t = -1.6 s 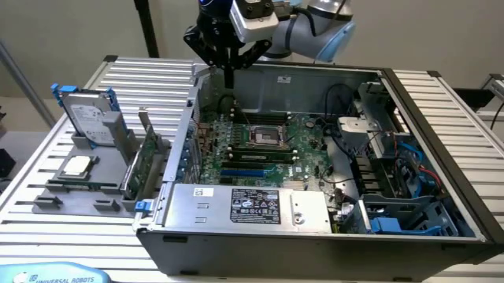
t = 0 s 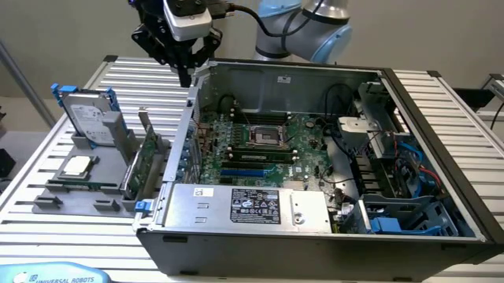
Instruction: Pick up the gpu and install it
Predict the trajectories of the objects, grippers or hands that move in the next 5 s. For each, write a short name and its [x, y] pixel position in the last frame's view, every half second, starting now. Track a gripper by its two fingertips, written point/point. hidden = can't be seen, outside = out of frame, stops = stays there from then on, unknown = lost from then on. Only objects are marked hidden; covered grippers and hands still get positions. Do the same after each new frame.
gripper: [188, 85]/[187, 85] [174, 86]/[174, 86] [160, 87]/[159, 87] [147, 90]/[146, 90] [138, 95]/[138, 95] [132, 101]/[131, 101] [123, 107]/[123, 107] [117, 109]/[117, 109] stops

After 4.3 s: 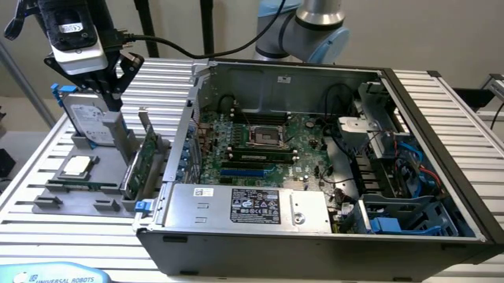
gripper: [117, 109]/[117, 109] [117, 109]/[117, 109] [121, 109]/[113, 109] [129, 112]/[106, 110] [131, 116]/[105, 114] [132, 120]/[106, 118] [134, 125]/[108, 122] [135, 128]/[110, 126] [135, 132]/[111, 130] [136, 135]/[112, 133] [137, 138]/[113, 136]

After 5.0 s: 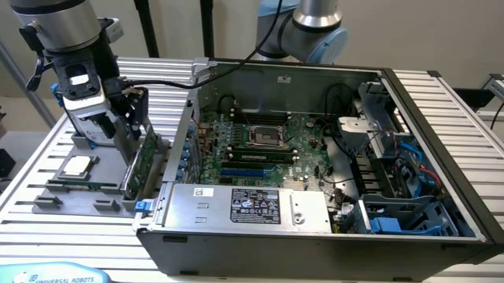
gripper: [137, 138]/[113, 136] [138, 142]/[114, 140] [139, 145]/[116, 143] [140, 149]/[117, 147] [141, 152]/[119, 150] [143, 155]/[121, 153] [145, 158]/[123, 156] [147, 161]/[125, 159] stops

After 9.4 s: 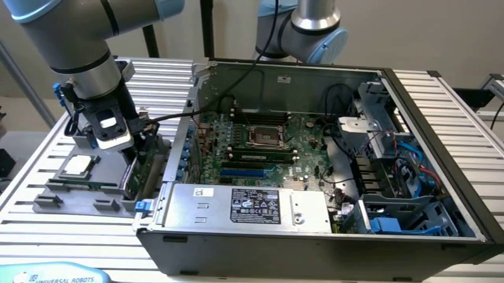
green graphics card: [140, 162] [140, 162] [140, 162] [140, 162] [140, 162] [140, 162] [139, 160] [136, 156] [134, 150] [131, 143] [128, 135]
gripper: [143, 162]/[135, 162] [143, 162]/[135, 162] [143, 162]/[135, 162] [143, 161]/[135, 162] [143, 162]/[135, 162] [143, 162]/[135, 162] [143, 162]/[135, 161] [141, 155]/[132, 155] [138, 148]/[129, 147] [134, 139]/[125, 139] [131, 130]/[122, 130]

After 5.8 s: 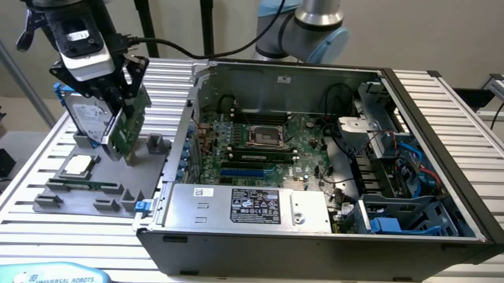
green graphics card: [127, 123] [131, 113] [137, 104] [146, 95] [158, 92] [171, 92] [185, 93] [198, 94] [214, 96] [231, 100] [245, 105]
gripper: [130, 114]/[120, 115] [134, 104]/[124, 104] [142, 92]/[131, 93] [152, 81]/[141, 82] [164, 75]/[152, 75] [177, 75]/[165, 75] [192, 76]/[181, 76] [208, 79]/[197, 79] [224, 85]/[213, 84] [240, 90]/[228, 90] [254, 95]/[243, 95]

